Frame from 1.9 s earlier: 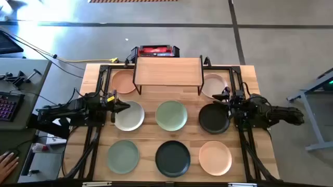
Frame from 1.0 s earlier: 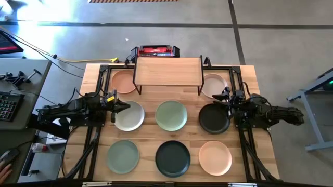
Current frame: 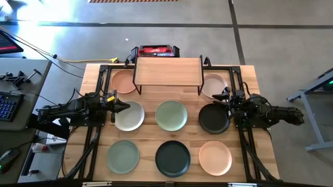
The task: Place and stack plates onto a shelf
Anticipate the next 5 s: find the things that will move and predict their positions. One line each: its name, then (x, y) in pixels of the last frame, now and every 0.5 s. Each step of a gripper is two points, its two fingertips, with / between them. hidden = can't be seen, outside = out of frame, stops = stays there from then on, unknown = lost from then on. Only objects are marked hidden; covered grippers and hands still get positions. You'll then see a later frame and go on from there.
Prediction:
robot's left gripper: (130, 106)/(130, 107) (130, 106)/(130, 107) (131, 105)/(131, 105) (129, 97)/(129, 98) (125, 93)/(125, 93) (118, 81)/(118, 81) (115, 69)/(115, 69) (110, 63)/(110, 63) (113, 66)/(113, 66) stops
robot's right gripper: (213, 101)/(212, 97) (213, 101)/(212, 97) (213, 101)/(212, 97) (213, 101)/(212, 96) (213, 100)/(212, 97) (217, 93)/(216, 89) (222, 82)/(224, 77) (222, 84)/(226, 79) (219, 96)/(221, 91) (215, 101)/(217, 96) (208, 100)/(211, 96)

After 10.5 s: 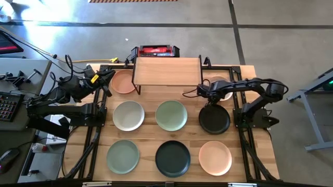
pale pink plate: (219, 88) (220, 86) (220, 80) (221, 74) (209, 64) (198, 54) (191, 54) (187, 60) (182, 66) stops
robot's right gripper: (213, 99)/(213, 99) (215, 98)/(215, 98) (215, 95)/(215, 95) (215, 84)/(215, 84) (211, 68)/(211, 68) (199, 64)/(199, 64) (189, 72)/(189, 72) (187, 80)/(187, 80) (188, 81)/(188, 81) (187, 81)/(187, 81) (189, 81)/(188, 78)

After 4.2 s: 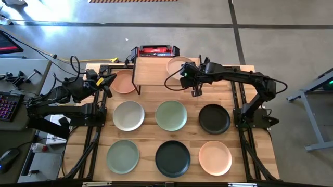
robot's left gripper: (117, 74)/(117, 75) (117, 74)/(117, 75) (117, 74)/(117, 75) (117, 76)/(118, 76) (108, 66)/(109, 67) (110, 58)/(111, 59) (114, 64)/(114, 64) (116, 83)/(116, 84) (117, 94)/(118, 95) (118, 99)/(119, 100) (121, 93)/(123, 96)
robot's right gripper: (187, 81)/(187, 81) (188, 80)/(188, 80) (188, 80)/(188, 77) (184, 73)/(184, 71) (184, 71)/(185, 69) (184, 73)/(184, 71) (184, 78)/(184, 76) stops

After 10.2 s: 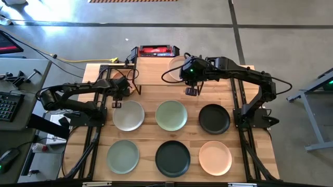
terracotta plate: (124, 83) (123, 84) (120, 79) (117, 75) (114, 60) (114, 46) (130, 50) (142, 61) (148, 64) (151, 64) (153, 64)
robot's left gripper: (121, 94)/(121, 97) (121, 95)/(121, 96) (120, 94)/(120, 94) (118, 89)/(118, 89) (114, 76)/(114, 76) (117, 63)/(118, 63) (126, 69)/(126, 69) (134, 75)/(134, 75) (139, 76)/(139, 76) (144, 78)/(144, 78) (147, 77)/(147, 77)
robot's right gripper: (183, 79)/(184, 77) (183, 79)/(184, 77) (183, 79)/(184, 77) (183, 79)/(184, 77) (183, 79)/(184, 77) (183, 80)/(184, 76) (177, 67)/(180, 63) (172, 50)/(176, 47) (172, 53)/(176, 50) (169, 63)/(172, 60) (170, 64)/(173, 62)

